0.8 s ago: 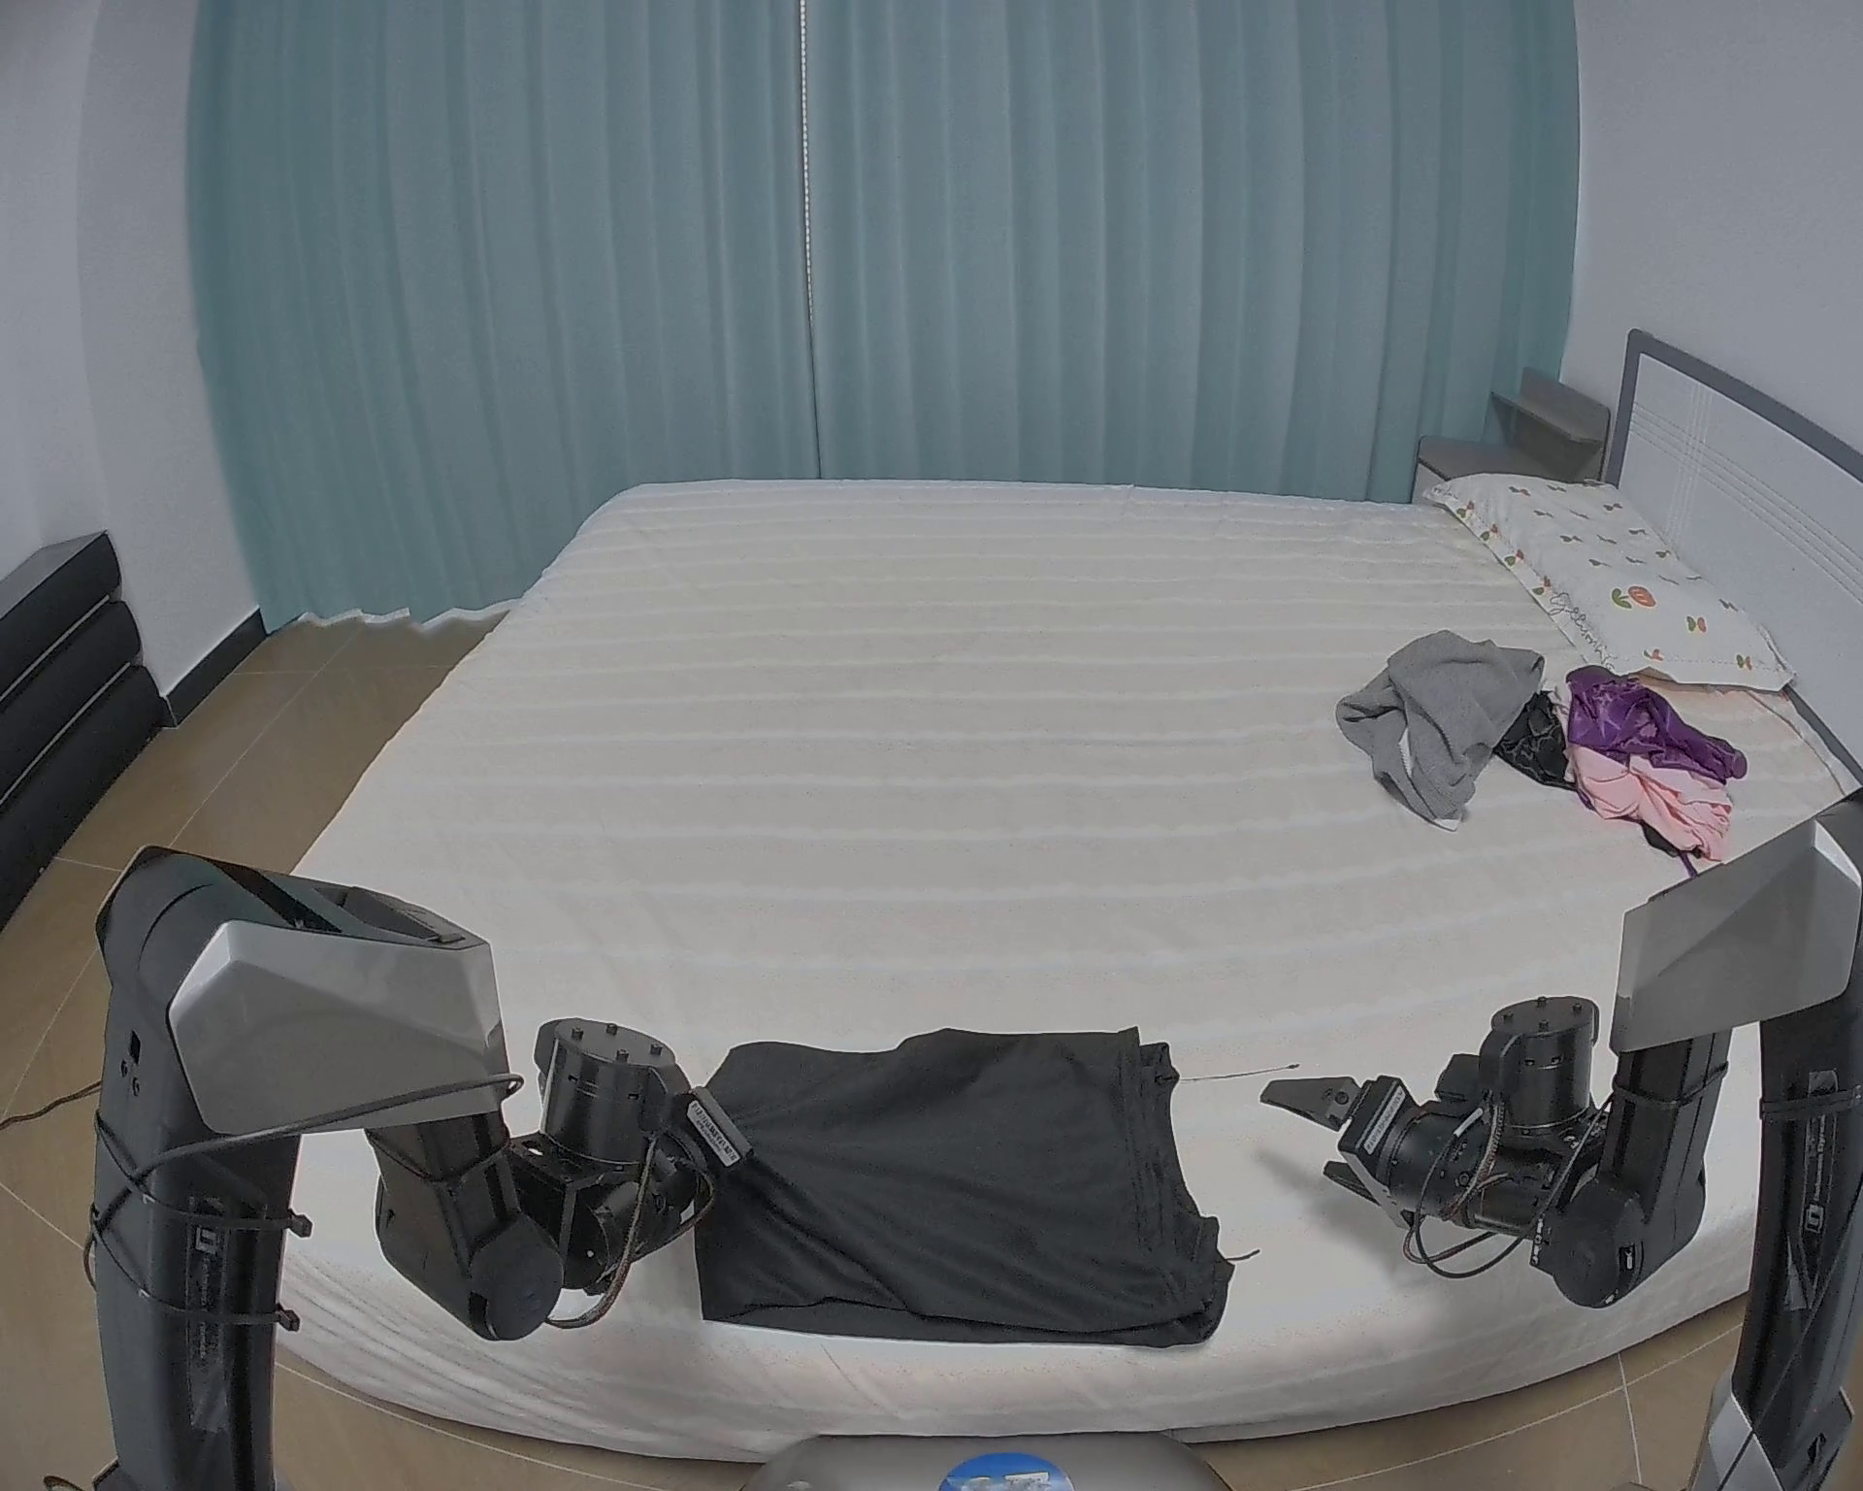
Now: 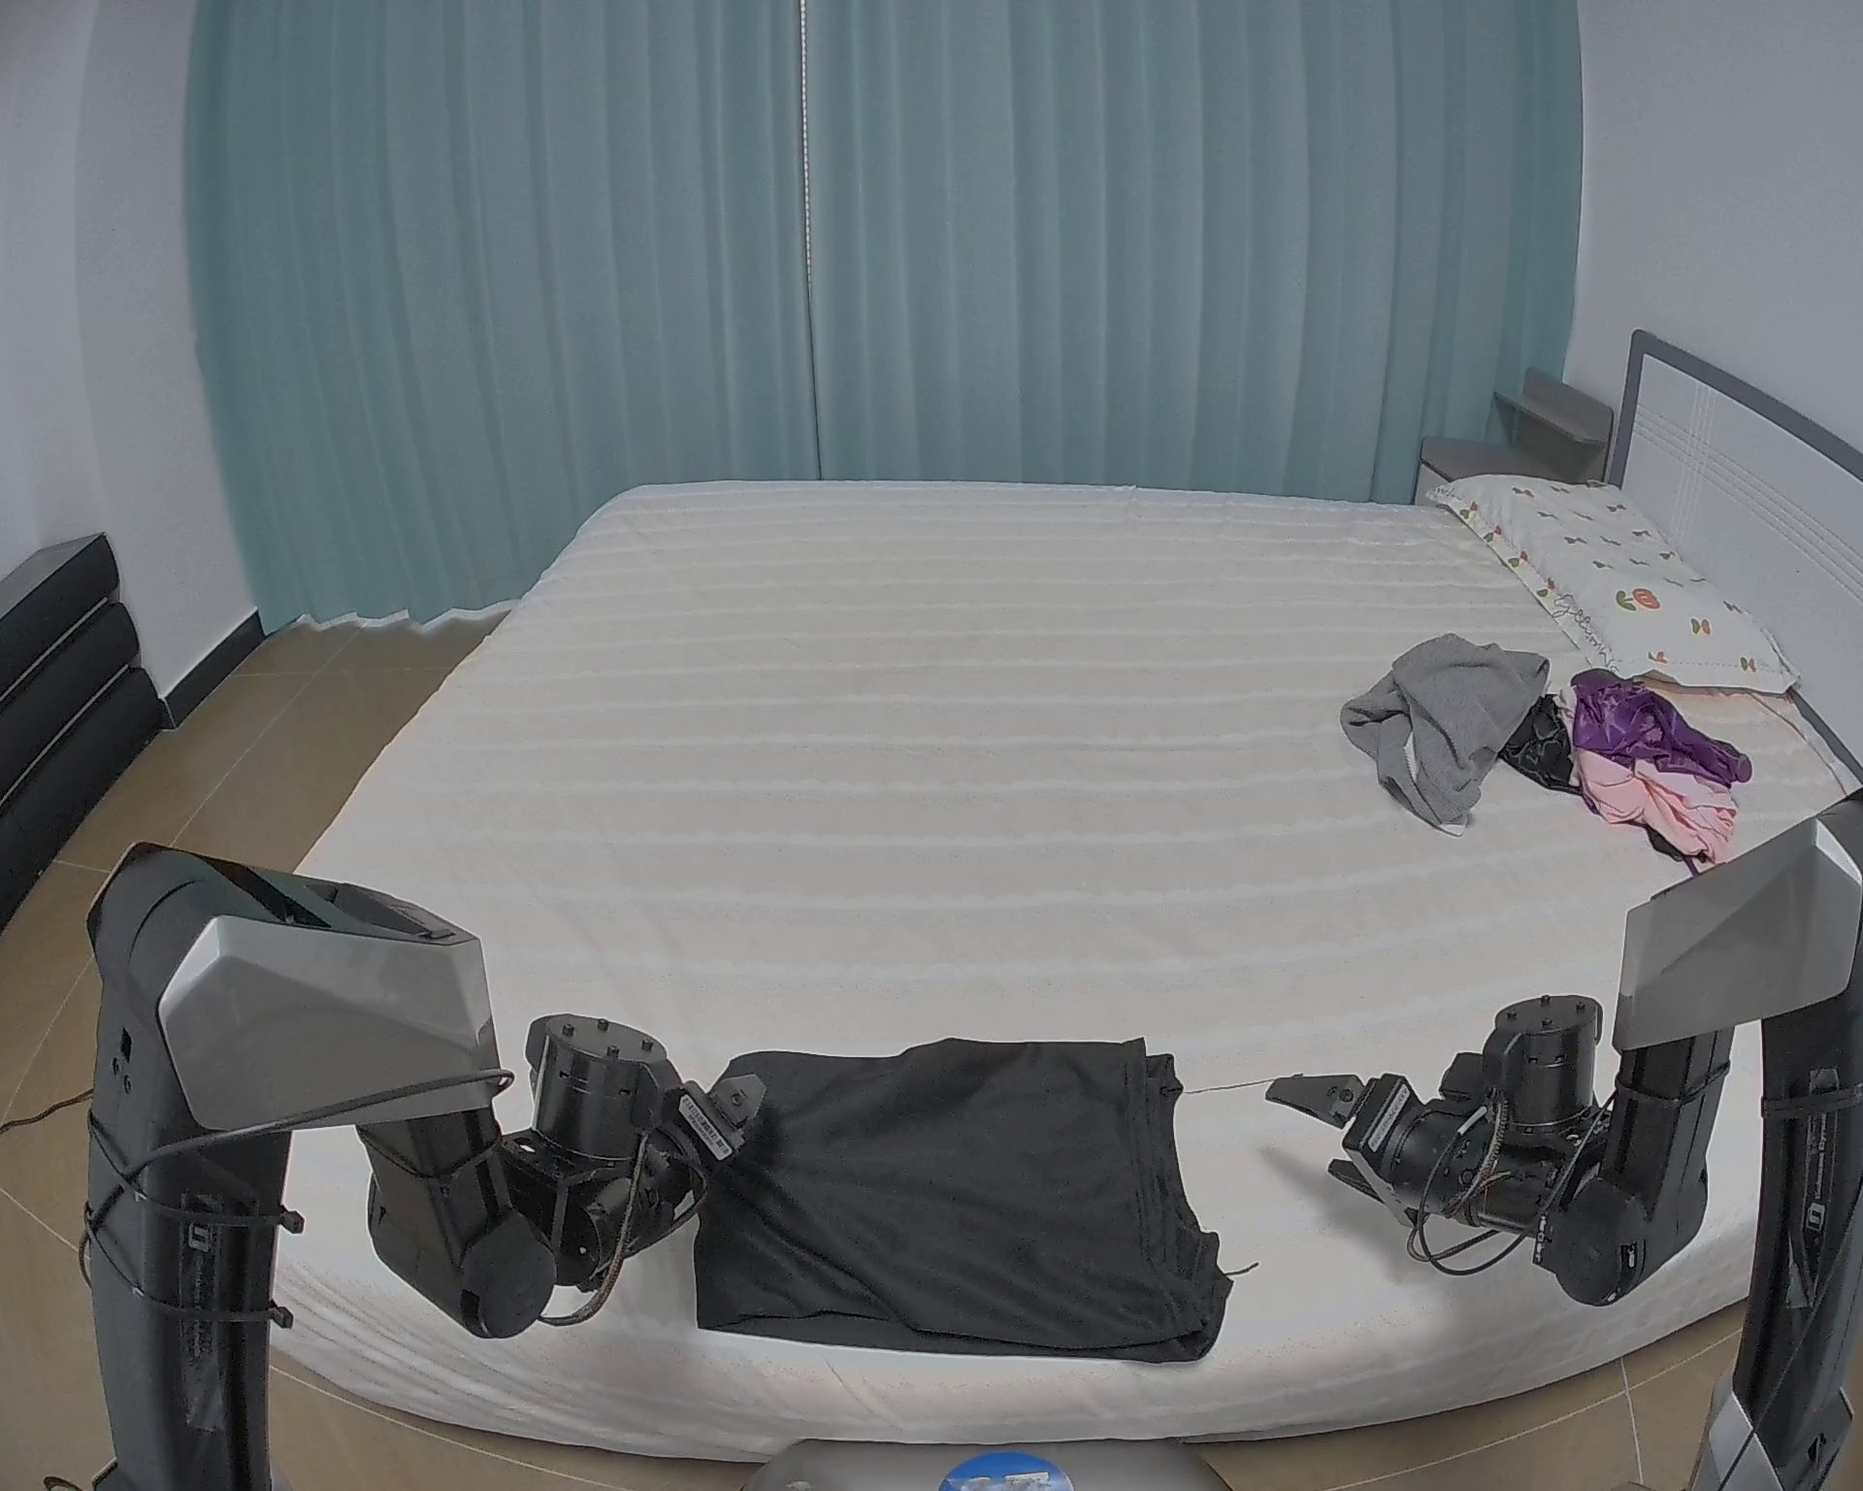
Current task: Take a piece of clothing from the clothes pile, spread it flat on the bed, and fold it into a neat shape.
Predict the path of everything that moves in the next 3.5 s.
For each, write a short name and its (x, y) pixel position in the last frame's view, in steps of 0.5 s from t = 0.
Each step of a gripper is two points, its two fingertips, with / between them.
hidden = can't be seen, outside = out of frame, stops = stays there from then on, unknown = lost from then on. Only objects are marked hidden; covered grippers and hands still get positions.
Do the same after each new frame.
robot's left gripper: (653, 1161)/(751, 1088) (608, 1119)/(697, 1034) (507, 1048)/(602, 957) (298, 957)/(401, 874) (104, 1022)/(208, 980) outside outside (33, 1195)/(155, 1257)
robot's right gripper: (1274, 1091)/(1334, 1166) (1253, 1088)/(1315, 1158) (1368, 1020)/(1434, 1084) (1572, 1005)/(1644, 1024) (1719, 1154)/(1792, 1123) (1803, 1219)/outside (1861, 1155)/outside (1767, 1236)/outside

